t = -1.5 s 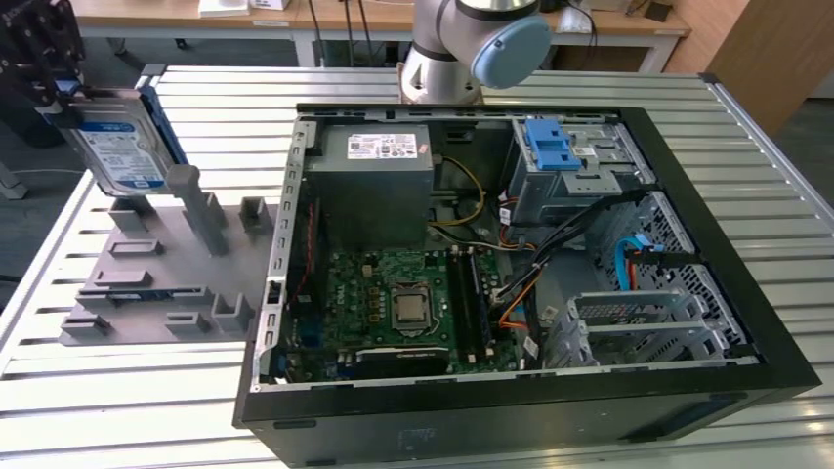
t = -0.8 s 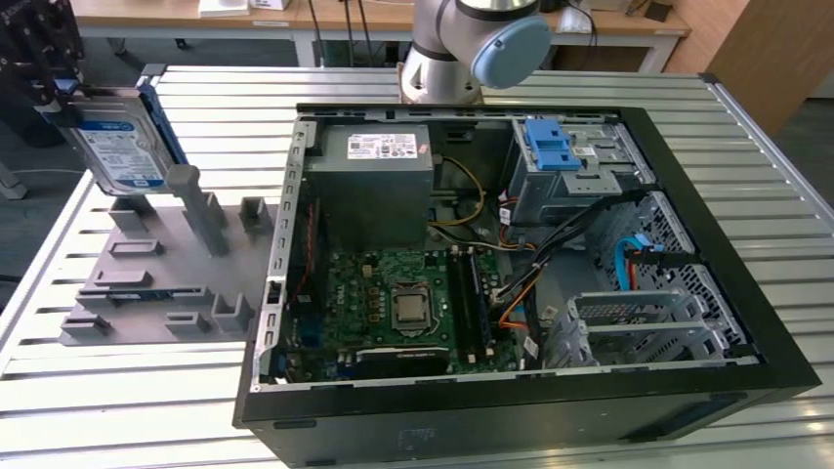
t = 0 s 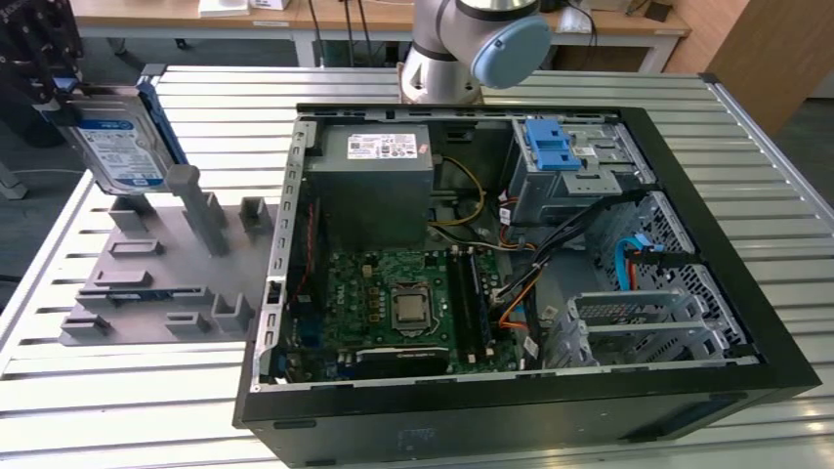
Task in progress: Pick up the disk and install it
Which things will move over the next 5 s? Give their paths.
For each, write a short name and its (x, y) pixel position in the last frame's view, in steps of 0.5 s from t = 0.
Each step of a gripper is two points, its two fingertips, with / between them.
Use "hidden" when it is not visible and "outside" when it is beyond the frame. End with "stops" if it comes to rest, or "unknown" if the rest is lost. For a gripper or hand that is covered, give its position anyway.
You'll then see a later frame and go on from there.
hard disk in blue caddy: (120, 139) (119, 138) (118, 136) (117, 135) (117, 134) (116, 133) (115, 132) (113, 129) stops
gripper: (82, 113)/(70, 129) (81, 112)/(69, 127) (80, 111)/(69, 126) (79, 108)/(67, 124) (78, 107)/(66, 123) (78, 106)/(66, 122) (77, 105)/(65, 121) (75, 102)/(63, 118) stops

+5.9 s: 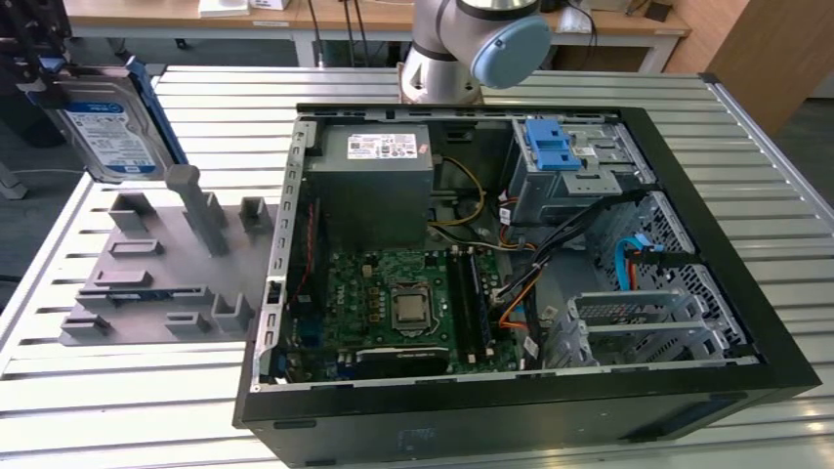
hard disk in blue caddy: (110, 124) (110, 123) (109, 122) (108, 122) (108, 121) (107, 120) (106, 120) (106, 119) (105, 116) (103, 113) (100, 109)
gripper: (71, 96)/(58, 112) (70, 95)/(58, 111) (70, 95)/(58, 111) (70, 94)/(57, 110) (69, 93)/(57, 109) (68, 93)/(56, 108) (68, 92)/(55, 107) (67, 90)/(54, 106) (66, 88)/(53, 104) (64, 85)/(50, 101) (61, 81)/(47, 96)

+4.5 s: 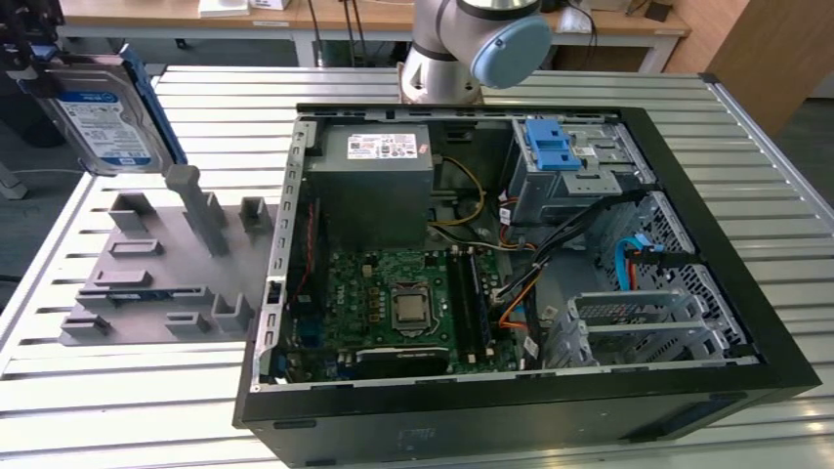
hard disk in blue caddy: (103, 113) (100, 109) (97, 106) (94, 101) (92, 96) (90, 92) (88, 89) (86, 86) (84, 83) (81, 79) (78, 74)
gripper: (64, 85)/(50, 101) (61, 81)/(47, 96) (57, 75)/(43, 91) (54, 71)/(40, 86) (51, 66)/(37, 81) (48, 61)/(34, 77) (46, 58)/(31, 74) (44, 55)/(29, 71) (42, 53)/(28, 68) (40, 50)/(25, 65) (36, 43)/(21, 59)

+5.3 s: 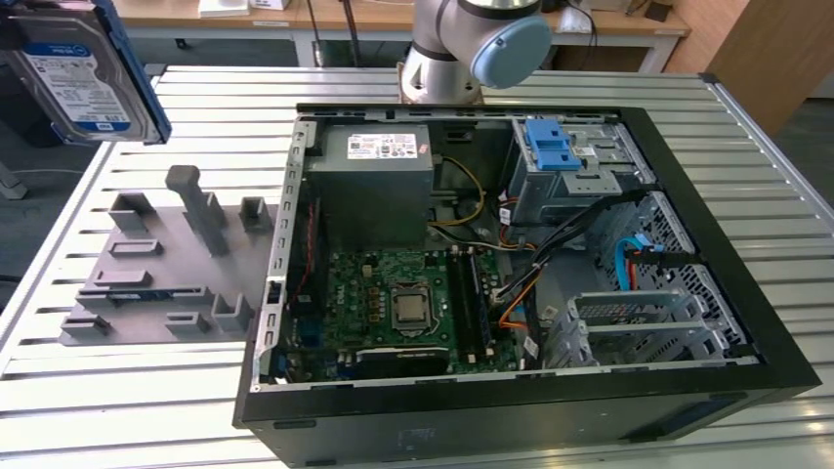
hard disk in blue caddy: (76, 70) (68, 58) (61, 46) (59, 41) (56, 37) (54, 33) stops
gripper: (32, 37)/(16, 52) (23, 24)/(6, 39) (14, 11)/outside (7, 1)/outside outside outside outside outside outside stops

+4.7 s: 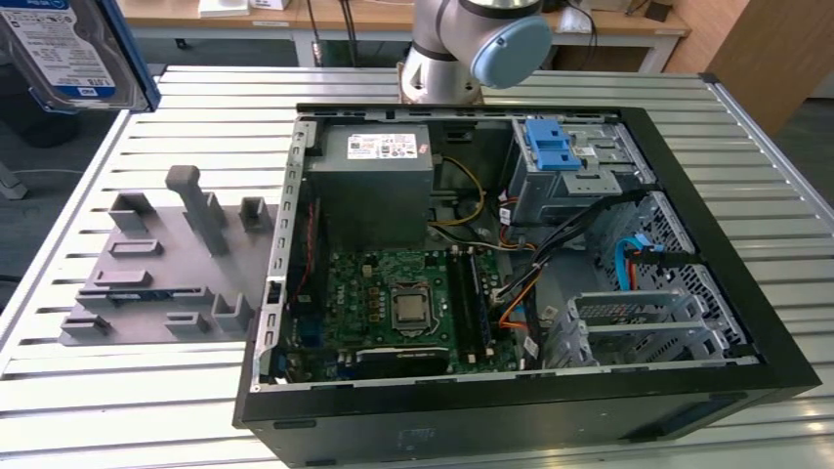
hard disk in blue caddy: (56, 27) (58, 27) (61, 27) (62, 27) (65, 27) (67, 27) (70, 27) (71, 27) stops
gripper: outside outside outside outside outside outside/(1, 5) outside/(3, 5) outside/(6, 5) stops

